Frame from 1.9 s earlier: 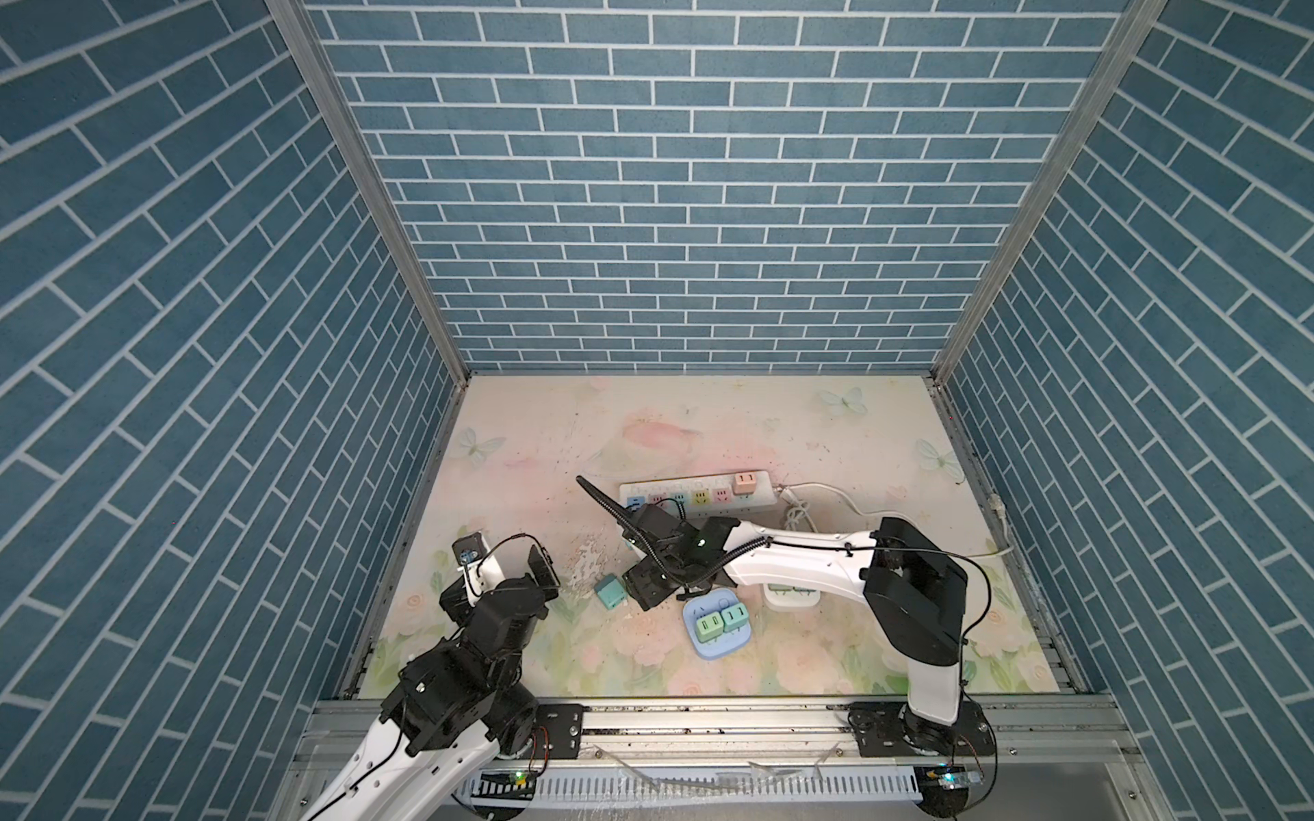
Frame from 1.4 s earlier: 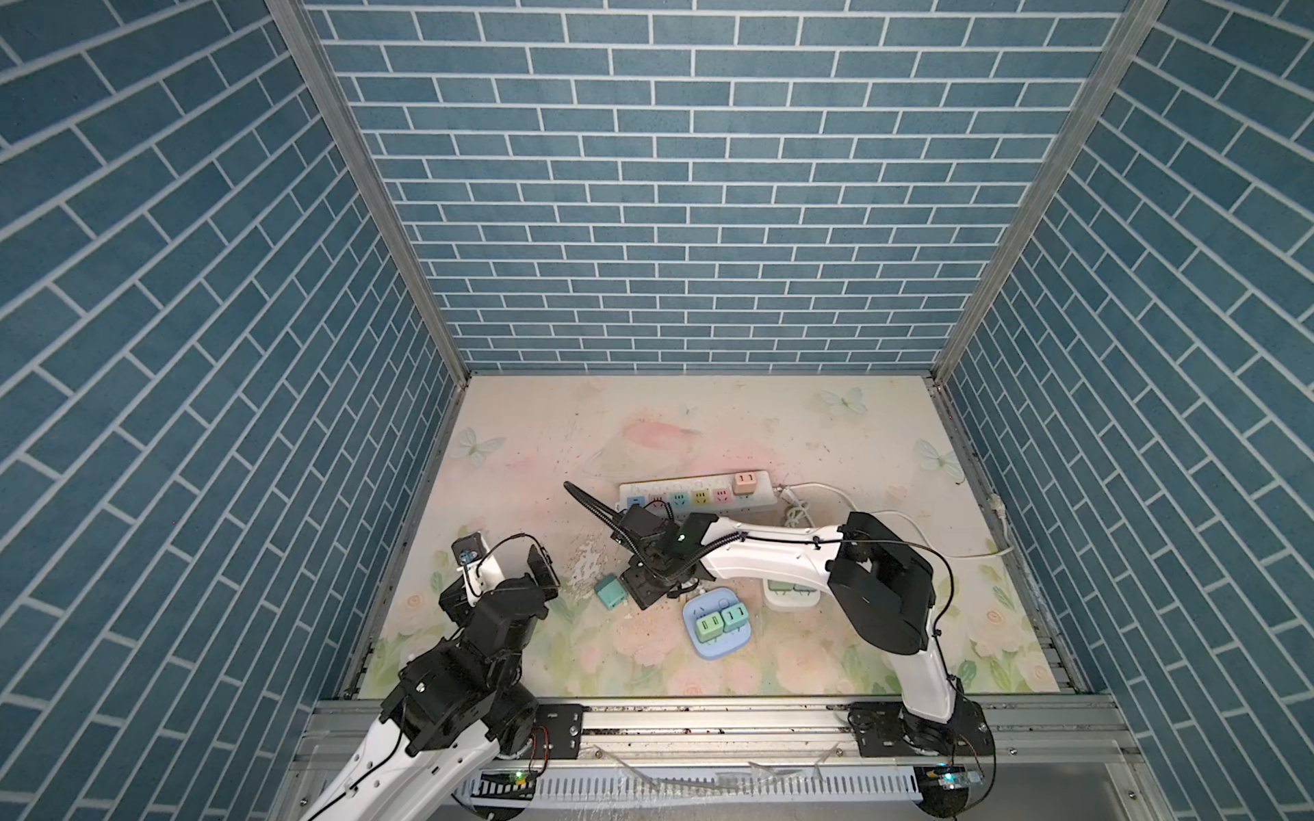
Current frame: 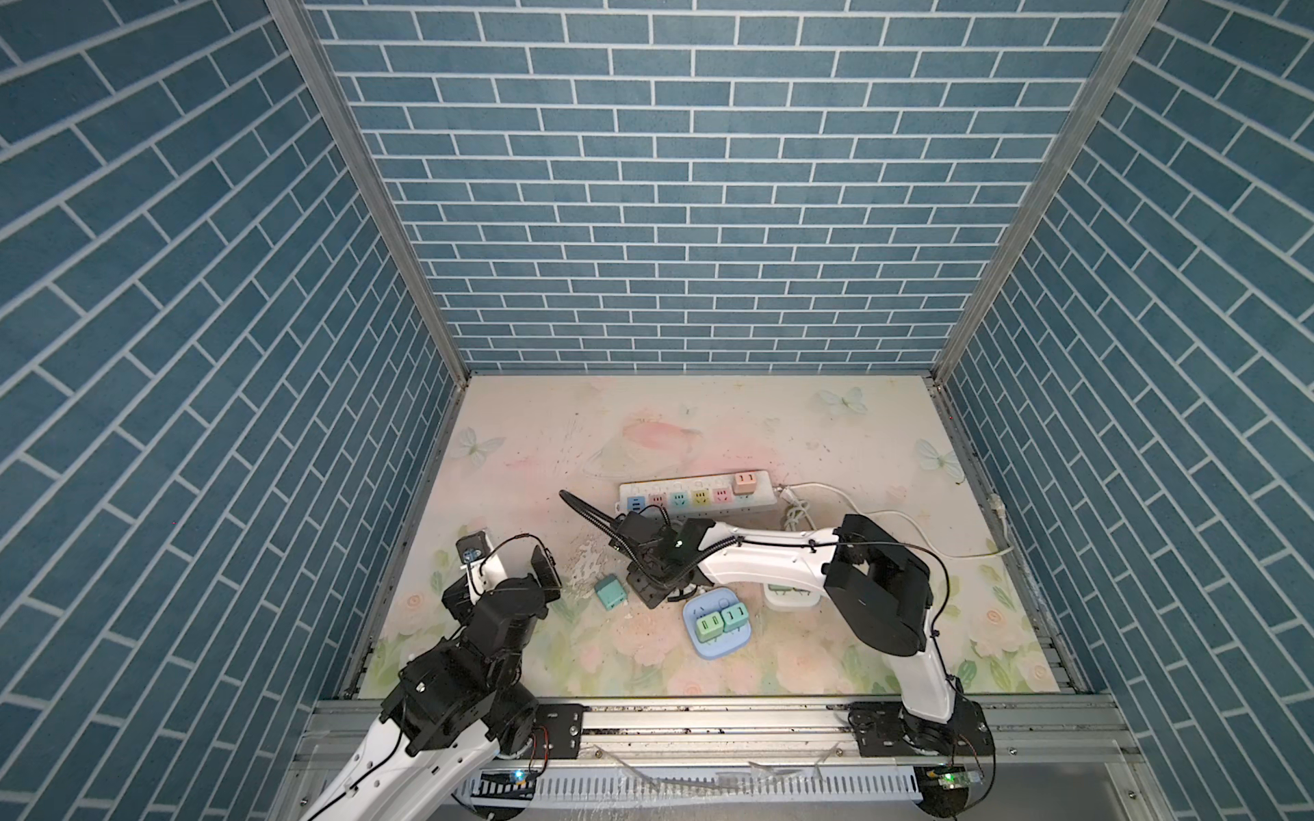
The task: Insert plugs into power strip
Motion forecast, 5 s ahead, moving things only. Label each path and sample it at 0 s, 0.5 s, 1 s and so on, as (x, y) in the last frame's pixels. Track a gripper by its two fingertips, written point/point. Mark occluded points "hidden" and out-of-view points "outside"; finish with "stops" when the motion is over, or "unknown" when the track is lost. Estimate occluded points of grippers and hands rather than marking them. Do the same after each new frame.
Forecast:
green plug: hidden (667, 493) (696, 483) (699, 502) (694, 514) (689, 525) (690, 516) (677, 505) (688, 509) hidden hidden
robot's left gripper: (477, 570)/(538, 550) (491, 565)/(549, 552) (526, 551)/(578, 550) (592, 510)/(633, 520) (632, 506)/(666, 525) (671, 516)/(701, 536) (695, 512)/(709, 521) (669, 497)/(684, 508) (667, 517)/(677, 532) (698, 497)/(704, 513) (723, 484)/(727, 499)
robot's right gripper: (640, 588)/(656, 572) (663, 502)/(681, 484) (701, 505)/(716, 479) (693, 512)/(705, 486) (691, 533)/(698, 505) (684, 546)/(689, 516) (687, 536)/(694, 507) (720, 499)/(762, 450) (797, 471)/(837, 446) stops

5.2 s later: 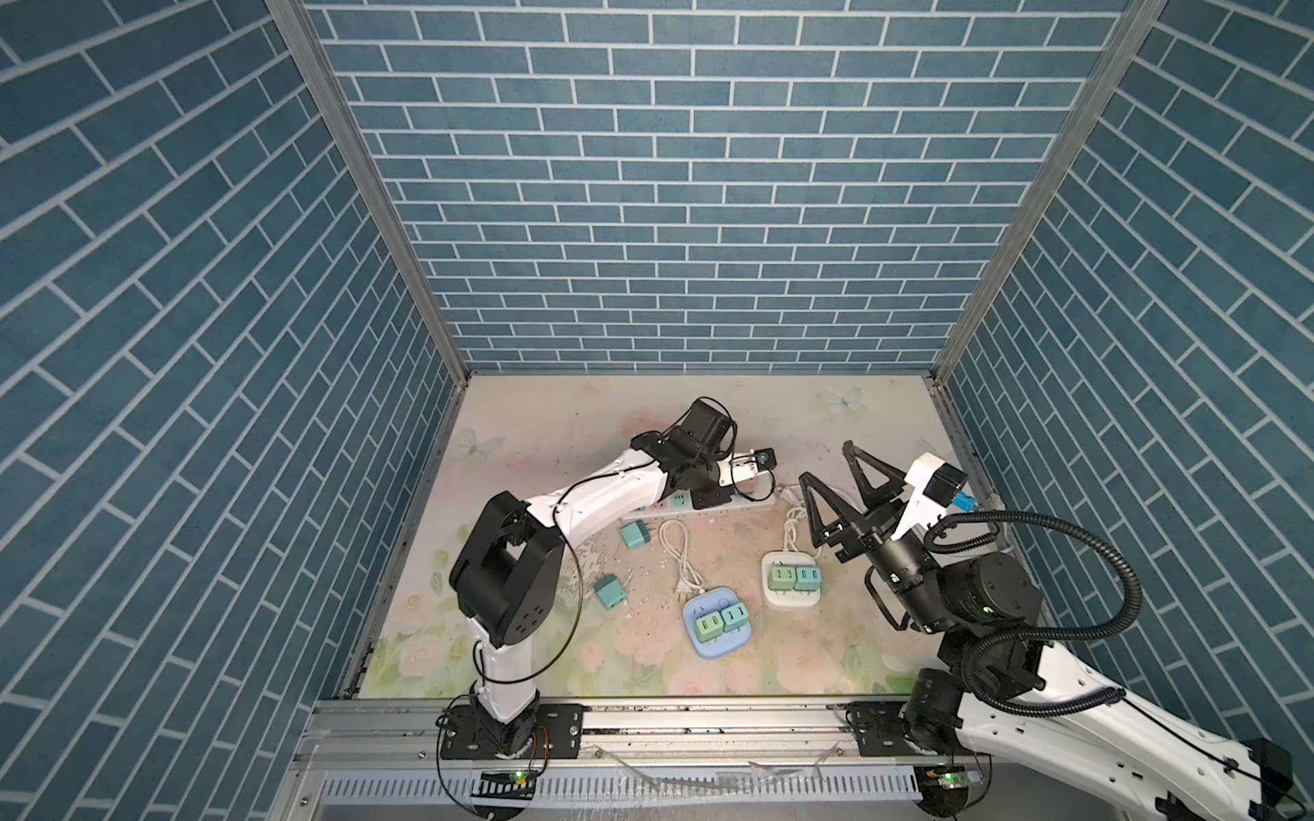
robot's left gripper: (727, 473)/(730, 488) (724, 477)/(725, 491) (727, 478)/(728, 492) (726, 477)/(726, 490) (727, 479)/(727, 492) (726, 478)/(727, 491) (725, 480)/(727, 492) (715, 460)/(726, 501) (583, 477)/(634, 505) (537, 542)/(594, 545) (531, 558)/(587, 554)
robot's right gripper: (801, 474)/(843, 449) (827, 465)/(878, 443) (814, 455)/(873, 436) (815, 455)/(874, 437) (814, 456)/(873, 437) (814, 456)/(873, 437) (814, 456)/(873, 437) (811, 456)/(871, 437) (798, 454)/(856, 428) (719, 485)/(761, 457) (693, 531)/(725, 512)

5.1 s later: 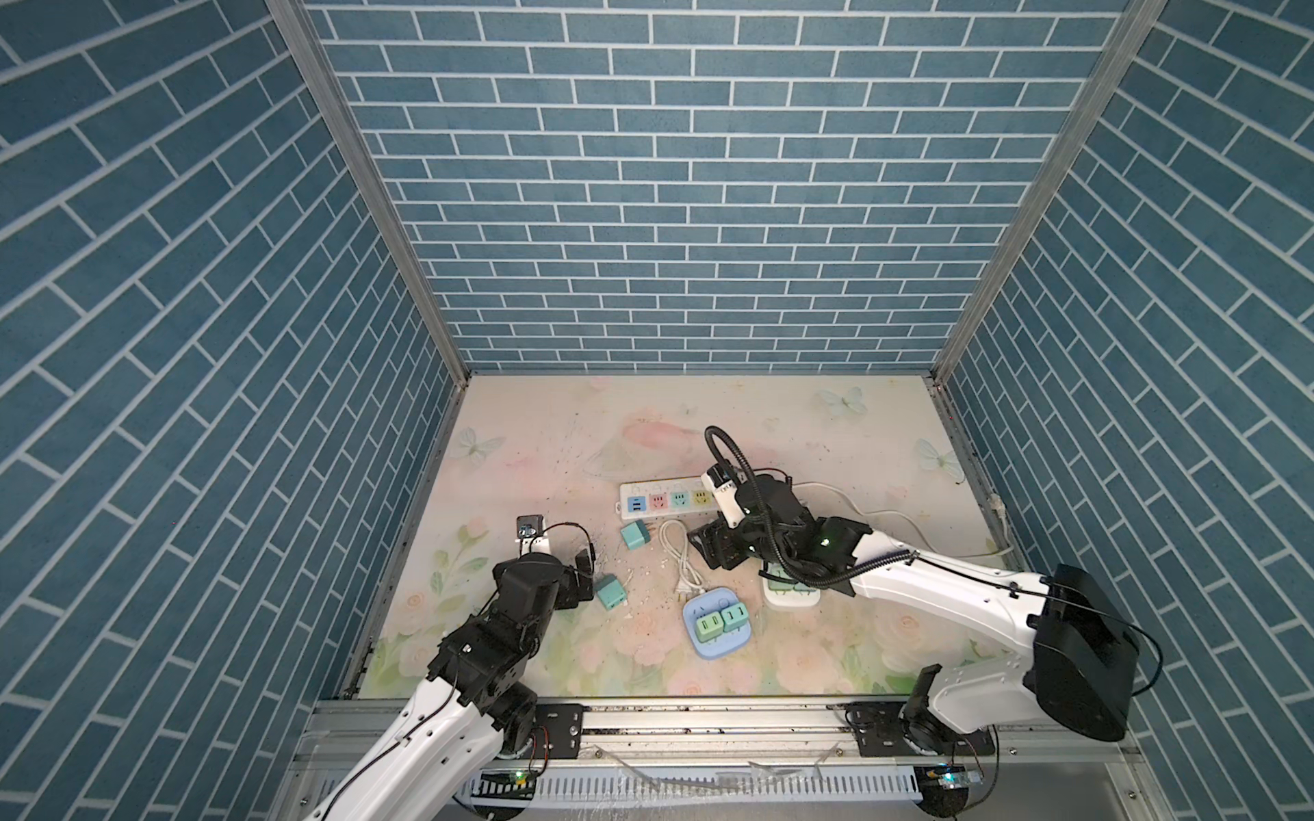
teal plug: (634, 534) (634, 534) (634, 534) (634, 534) hidden hidden hidden hidden (638, 552) (671, 523) (705, 524)
robot's right gripper: (689, 537)/(720, 518) (647, 535)/(675, 518) (621, 527)/(643, 511) (599, 530)/(619, 514) (602, 538)/(622, 522) (624, 550)/(646, 530) (626, 562)/(647, 542) (625, 564)/(644, 544) (628, 560)/(642, 544) (657, 532)/(673, 514) (700, 535)/(715, 514)

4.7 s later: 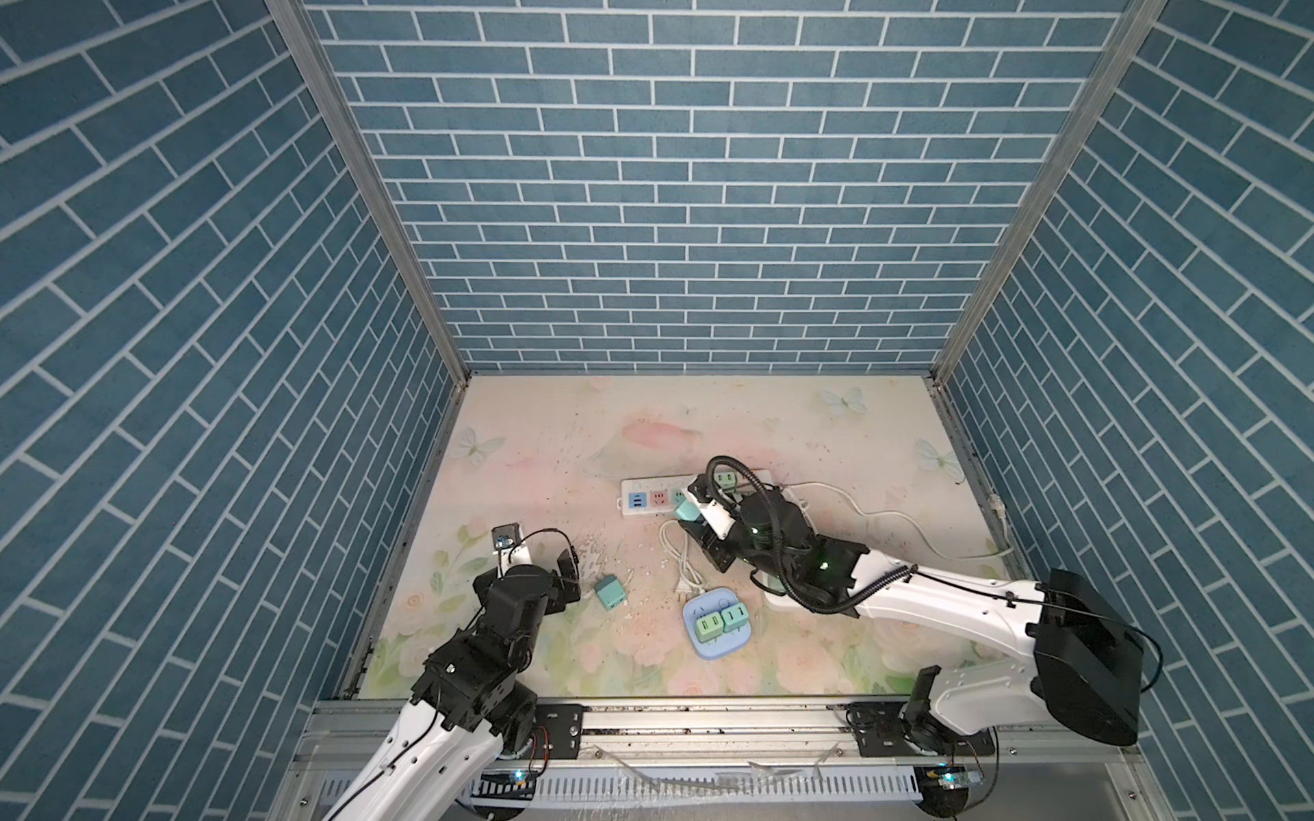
teal plug: (688, 509) (700, 527) (688, 533) (676, 537) (671, 544) (670, 553) (669, 557) (671, 549) (673, 542) hidden hidden
robot's left gripper: (509, 565)/(567, 554) (553, 545)/(606, 545) (627, 540)/(668, 559) (643, 544)/(683, 566) (638, 540)/(681, 561) (647, 545)/(682, 563) (665, 551)/(688, 564) (678, 547)/(691, 554) (663, 511)/(678, 522) (666, 482)/(676, 498) (682, 433)/(688, 449)
robot's right gripper: (681, 522)/(697, 503) (699, 540)/(713, 518) (680, 549)/(692, 527) (669, 549)/(681, 526) (670, 564)/(680, 540) (665, 575)/(673, 548) (664, 583)/(671, 555) (668, 580)/(680, 544) (695, 545)/(732, 491) (753, 408)/(813, 373) (786, 410)/(842, 390)

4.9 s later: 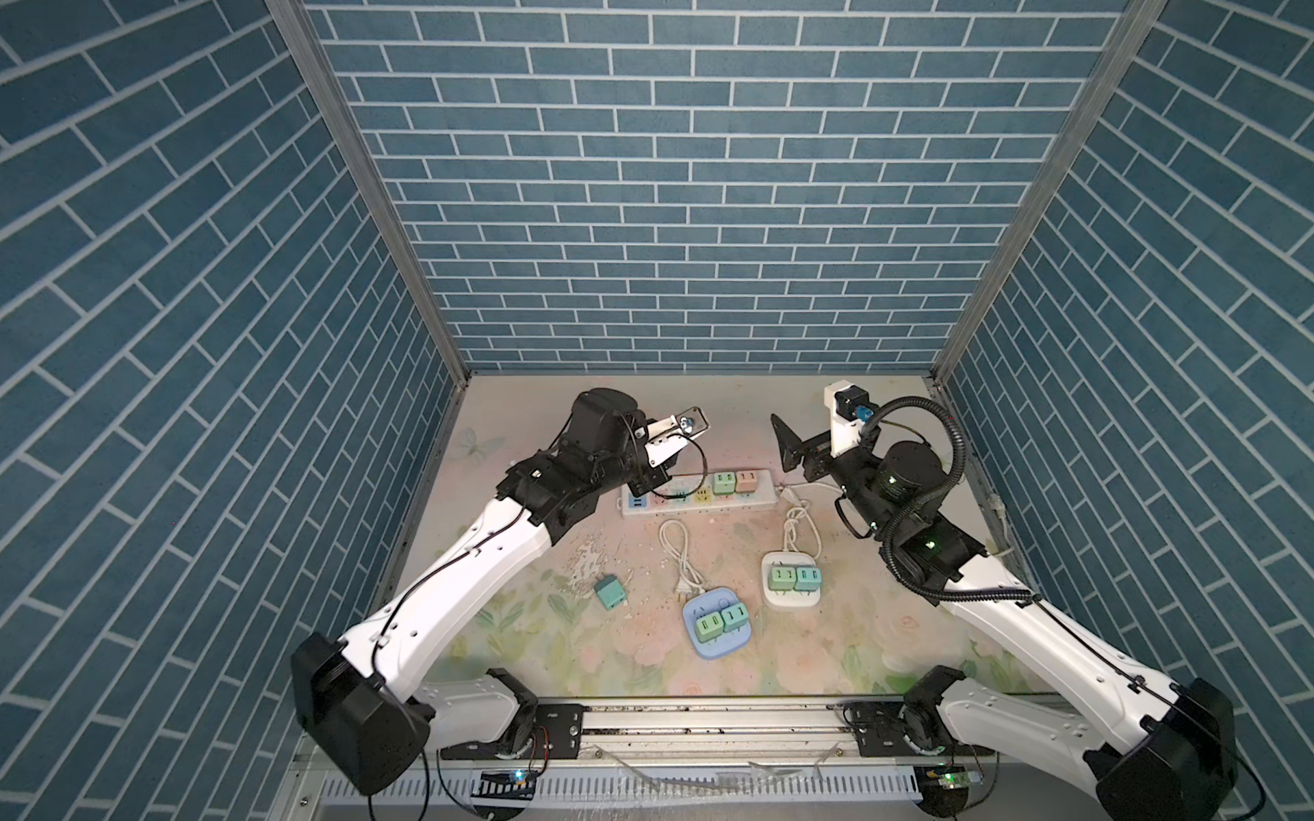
robot's left gripper: (670, 432)/(678, 448) (674, 452)/(679, 465) (682, 479)/(686, 491) (697, 470)/(700, 482) (710, 468)/(713, 480) (712, 475)/(715, 486) (711, 474)/(714, 485) (711, 475)/(714, 487) (711, 479)/(714, 490) (710, 479)/(714, 492) (702, 458)/(714, 501)
robot's right gripper: (775, 415)/(831, 392) (804, 388)/(856, 378) (795, 390)/(842, 381) stops

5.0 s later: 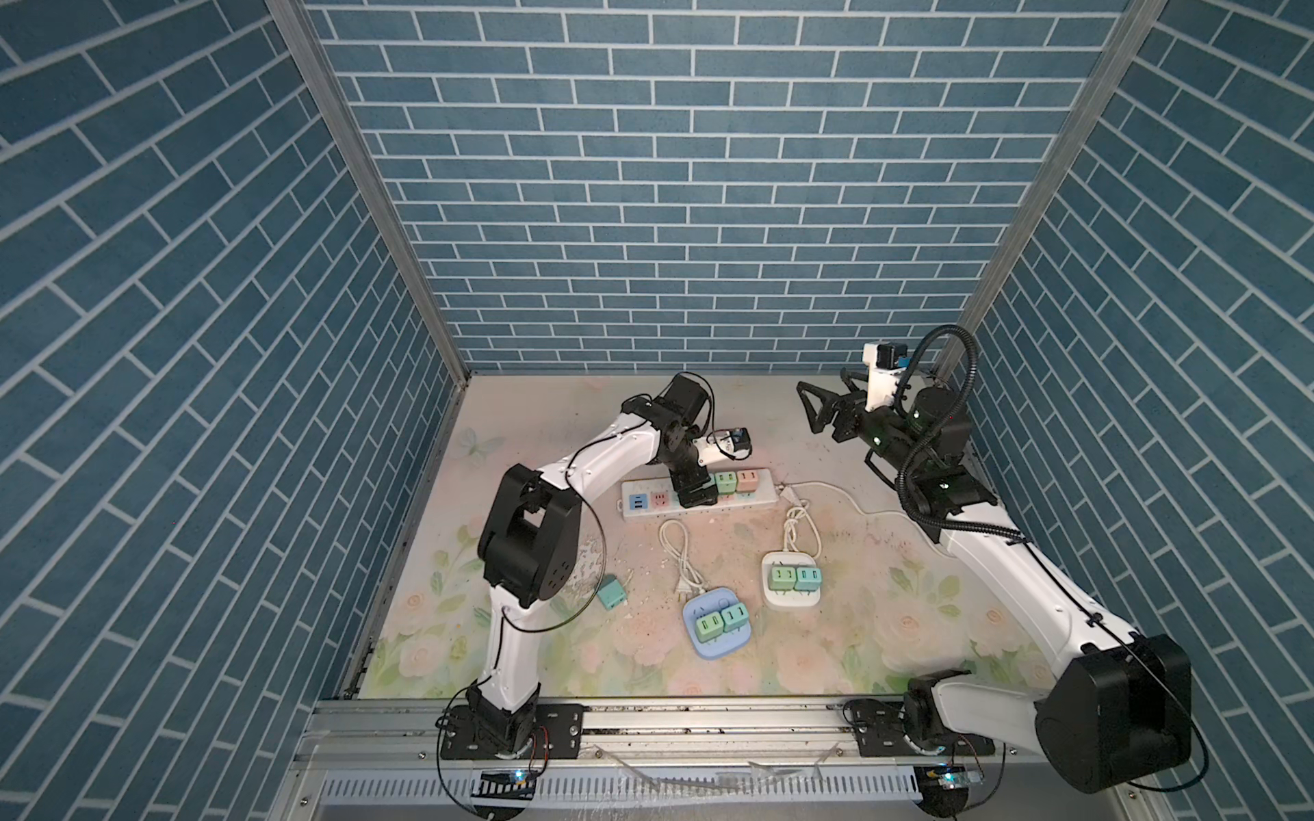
teal plug: (610, 591) (610, 591) (610, 591) (610, 591) (610, 591) (610, 591) hidden hidden hidden hidden (634, 577)
robot's left gripper: (702, 459)/(714, 502) (610, 376)/(667, 404) (512, 531)/(576, 534) (511, 543)/(577, 549) (460, 547)/(532, 540) (467, 543)/(533, 530) stops
robot's right gripper: (801, 384)/(843, 375) (788, 392)/(822, 384) (683, 462)/(708, 447) (650, 540)/(677, 517) (618, 583)/(644, 555) (610, 578)/(636, 550) (586, 592)/(611, 562) (596, 583)/(621, 554) (629, 566)/(658, 539) (636, 589)/(661, 561) (624, 607)/(644, 583)

